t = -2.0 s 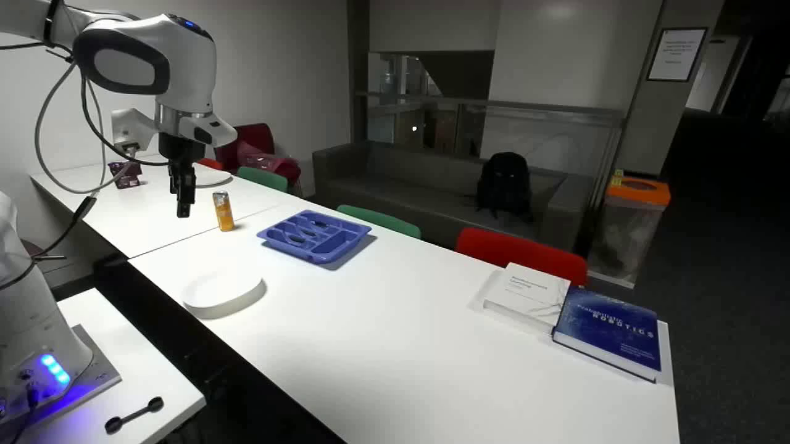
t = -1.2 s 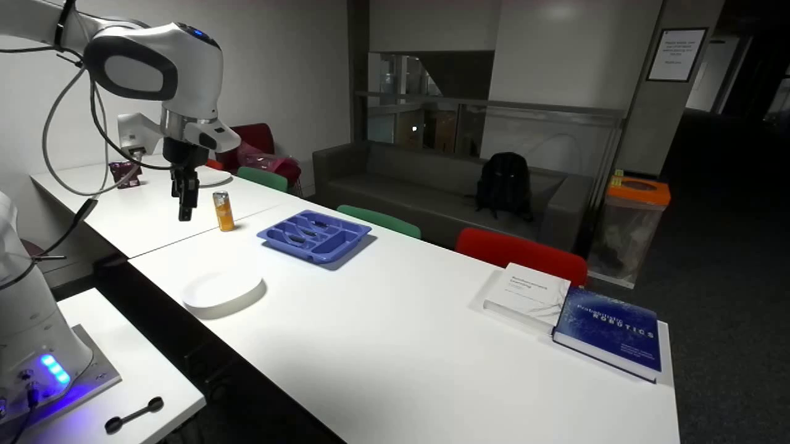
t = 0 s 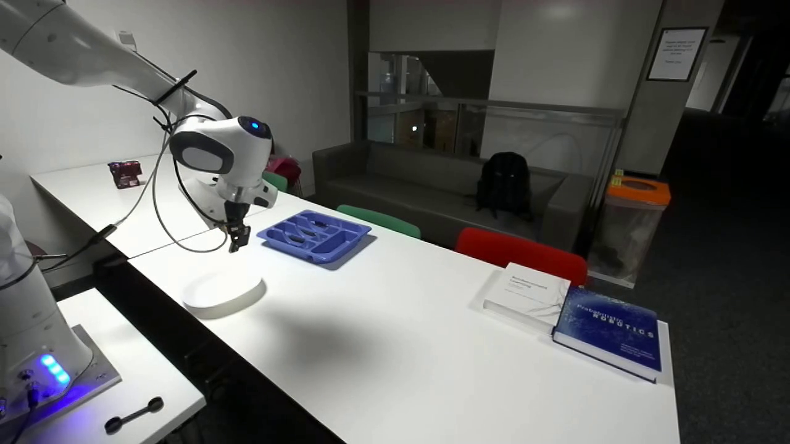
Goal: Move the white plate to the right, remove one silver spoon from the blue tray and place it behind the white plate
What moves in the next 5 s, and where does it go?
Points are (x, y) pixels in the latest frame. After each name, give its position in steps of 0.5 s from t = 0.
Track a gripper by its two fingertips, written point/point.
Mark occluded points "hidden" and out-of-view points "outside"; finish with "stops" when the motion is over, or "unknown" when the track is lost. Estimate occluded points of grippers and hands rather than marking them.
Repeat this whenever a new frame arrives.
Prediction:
gripper: (233, 253)/(215, 231) (238, 256)/(220, 235) (251, 275)/(231, 257) (255, 280)/(235, 262) (253, 278)/(232, 261) (262, 281)/(240, 266) (264, 293)/(241, 279) (262, 296)/(238, 281) stops

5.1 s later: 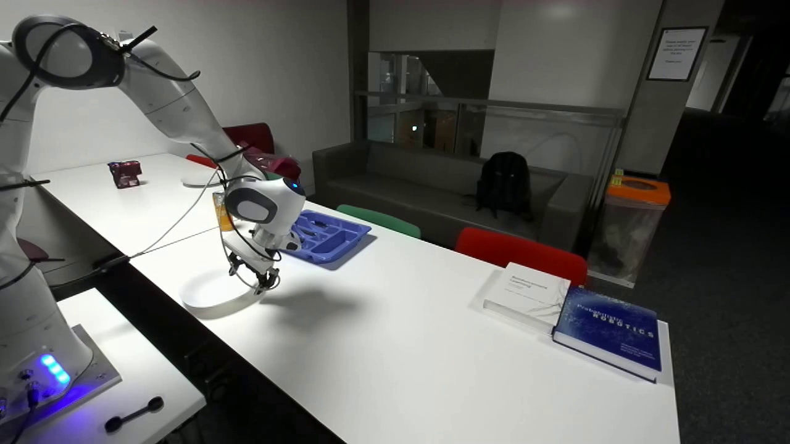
white plate: (221, 287) (221, 287) (221, 287) (219, 287) (215, 284) (212, 276) (209, 268) (210, 258) (215, 245) (221, 232) (243, 223)
gripper: (256, 295)/(233, 278) (257, 295)/(234, 279) (258, 296)/(235, 279) (257, 294)/(235, 278) (251, 293)/(239, 285) (242, 291)/(239, 289) (242, 285)/(240, 283) (240, 261)/(237, 259) (242, 238)/(239, 236) (251, 238)/(249, 236) (250, 242)/(248, 239)

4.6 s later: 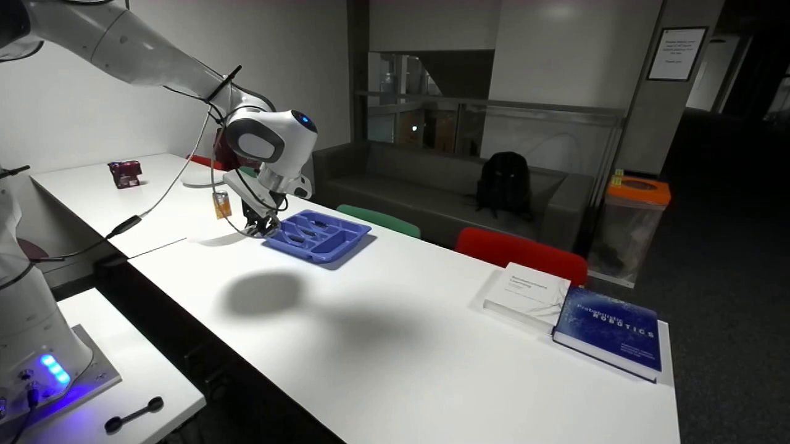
white plate: (222, 229) (248, 221) (273, 213) (297, 208) (315, 220) (331, 231) (336, 238) (342, 247) (346, 259) (343, 265) (339, 270)
gripper: (251, 238)/(248, 236) (253, 242)/(250, 239) (285, 225)/(283, 222) (321, 212)/(319, 209) (344, 230)/(342, 227) (345, 247)/(345, 243) (346, 254)/(346, 250) (350, 262)/(350, 259) (355, 273)/(355, 269) (348, 286)/(348, 282) (340, 287)/(340, 283)

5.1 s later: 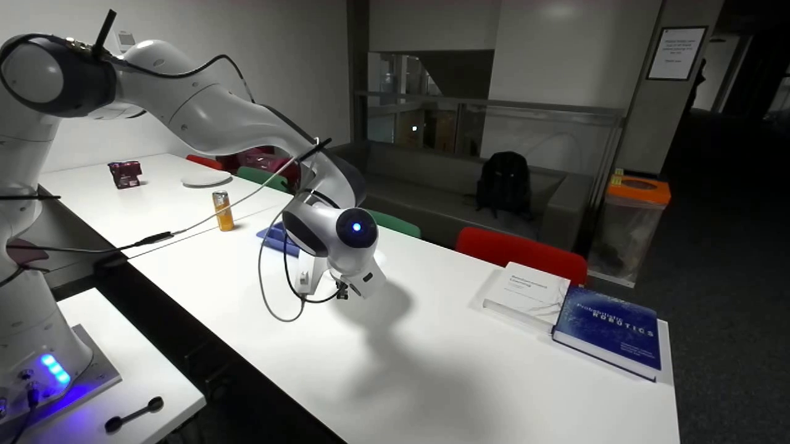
white plate: (339, 271) (340, 280) (340, 289) stops
gripper: (340, 287)/(340, 283) (335, 304)/(335, 300) (336, 313)/(337, 309) (337, 315)/(338, 311) (335, 315)/(336, 311) (335, 316)/(335, 312) (336, 320)/(336, 316) (339, 321)/(339, 311) (343, 324)/(342, 296) (359, 311)/(355, 279) (351, 293)/(345, 263)

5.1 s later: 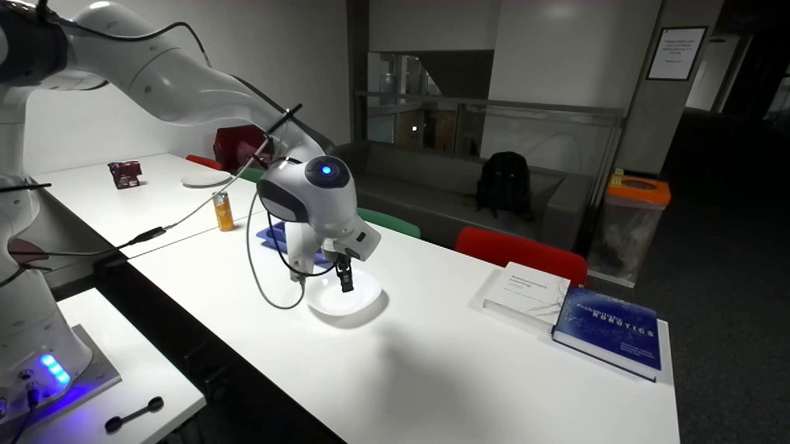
gripper: (346, 291)/(340, 261) (327, 290)/(321, 260) (327, 292)/(321, 262) (320, 273)/(308, 249) (314, 253)/(295, 239) (312, 251)/(293, 238) (306, 245)/(289, 230) (295, 237)/(276, 227) (298, 228)/(277, 224) (288, 228)/(265, 225) (286, 232)/(262, 228)

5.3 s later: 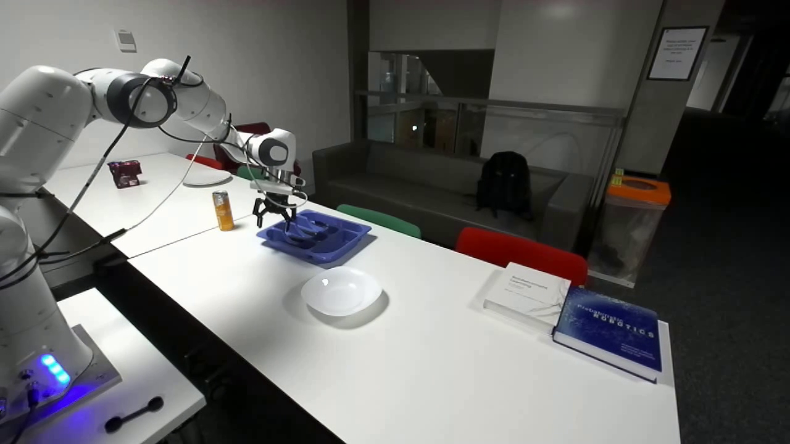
gripper: (286, 233)/(262, 229) (286, 234)/(262, 230) (290, 225)/(265, 224) (297, 216)/(272, 217) (298, 218)/(274, 219) (303, 223)/(281, 227) (301, 229)/(282, 233) (304, 229)/(286, 235) (309, 231)/(292, 239) (309, 233)/(292, 241) (308, 237)/(290, 245)

